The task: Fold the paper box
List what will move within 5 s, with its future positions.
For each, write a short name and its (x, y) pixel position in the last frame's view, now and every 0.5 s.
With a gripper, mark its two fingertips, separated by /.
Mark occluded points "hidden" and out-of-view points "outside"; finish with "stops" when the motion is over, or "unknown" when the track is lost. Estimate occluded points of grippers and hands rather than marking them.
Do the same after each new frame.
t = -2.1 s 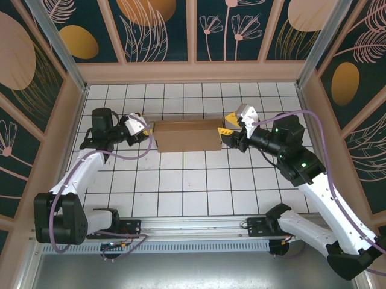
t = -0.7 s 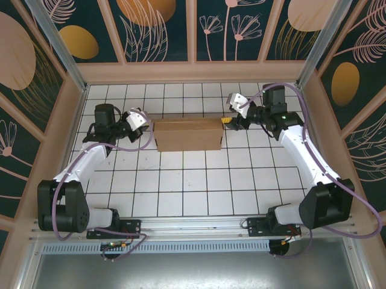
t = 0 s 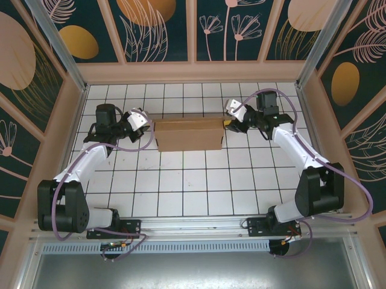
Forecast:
robot's right gripper: (225, 122)/(228, 114) (226, 118)/(226, 118) (224, 118)/(224, 118) (220, 114)/(220, 114) (221, 115)/(221, 115) (220, 116)/(220, 116) stops

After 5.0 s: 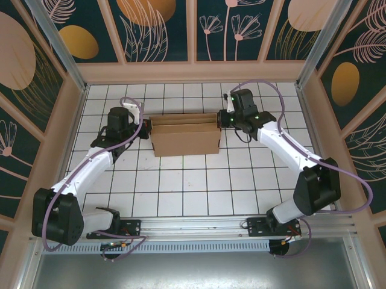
brown cardboard box: (185, 134) (186, 137) (191, 138) (191, 138) (192, 140) (192, 138) stops
robot's left gripper: (150, 122)/(150, 122) (151, 125)/(151, 125) (155, 126)/(155, 126) (155, 127)/(155, 127) (157, 128)/(157, 128) (156, 129)/(157, 129) (157, 129)/(157, 129) (156, 129)/(157, 129) (157, 131)/(157, 131) (157, 132)/(158, 132) (160, 133)/(160, 133)
robot's right gripper: (219, 118)/(219, 118) (221, 124)/(221, 124) (217, 124)/(227, 121) (196, 127)/(201, 110) (190, 143)/(191, 121) (187, 141)/(188, 118) (187, 139)/(188, 115) (185, 139)/(185, 118) (185, 135)/(185, 121) (182, 137)/(184, 119) (199, 92)/(221, 79)

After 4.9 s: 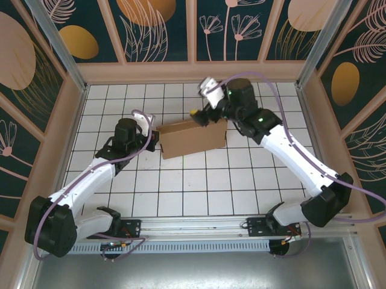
robot's left gripper: (158, 133)/(158, 133) (162, 133)/(162, 133) (162, 134)/(162, 134) (161, 136)/(161, 136) (161, 135)/(161, 135) (161, 134)/(161, 134) (161, 134)/(161, 134) (155, 135)/(163, 137) (156, 135)/(160, 137) (152, 127)/(164, 129) (152, 129)/(160, 126)
robot's right gripper: (192, 111)/(208, 91) (221, 106)/(238, 103) (235, 120)/(243, 117) (232, 124)/(236, 120) (233, 120)/(240, 117) (227, 123)/(231, 123) (229, 127)/(232, 127) (229, 128)/(234, 128) (226, 128)/(232, 129) stops

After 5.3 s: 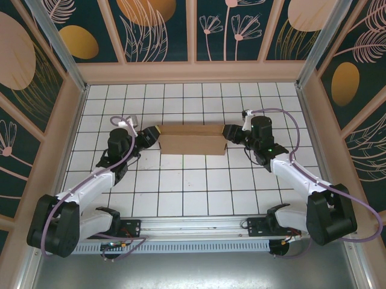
brown cardboard box: (192, 139) (192, 140) (192, 140) (188, 129) (188, 133) (190, 140) (191, 145) (192, 137) (193, 129) stops
robot's left gripper: (153, 131)/(158, 128) (154, 136)/(157, 134) (154, 135)/(158, 133) (153, 125)/(155, 124) (154, 112)/(157, 111) (154, 140)/(160, 138) (150, 142)/(159, 139) (157, 147)/(162, 144) (161, 130)/(169, 126) (126, 109)/(146, 105) (105, 141)/(126, 137)
robot's right gripper: (224, 128)/(231, 129) (224, 130)/(229, 130) (223, 130)/(228, 130) (219, 123)/(223, 124) (220, 111)/(224, 111) (218, 140)/(224, 138) (220, 142)/(228, 142) (218, 143)/(223, 144) (220, 126)/(227, 128) (236, 108)/(256, 110) (262, 135)/(284, 138)

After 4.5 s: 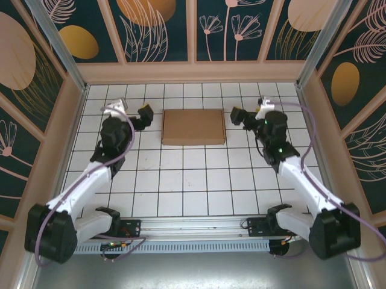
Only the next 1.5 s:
robot's left gripper: (127, 109)/(147, 105) (105, 141)/(127, 137) (105, 132)/(127, 130) (104, 131)/(126, 128)
robot's right gripper: (235, 108)/(255, 109) (261, 135)/(283, 138) (260, 127)/(280, 129) (259, 128)/(279, 130)

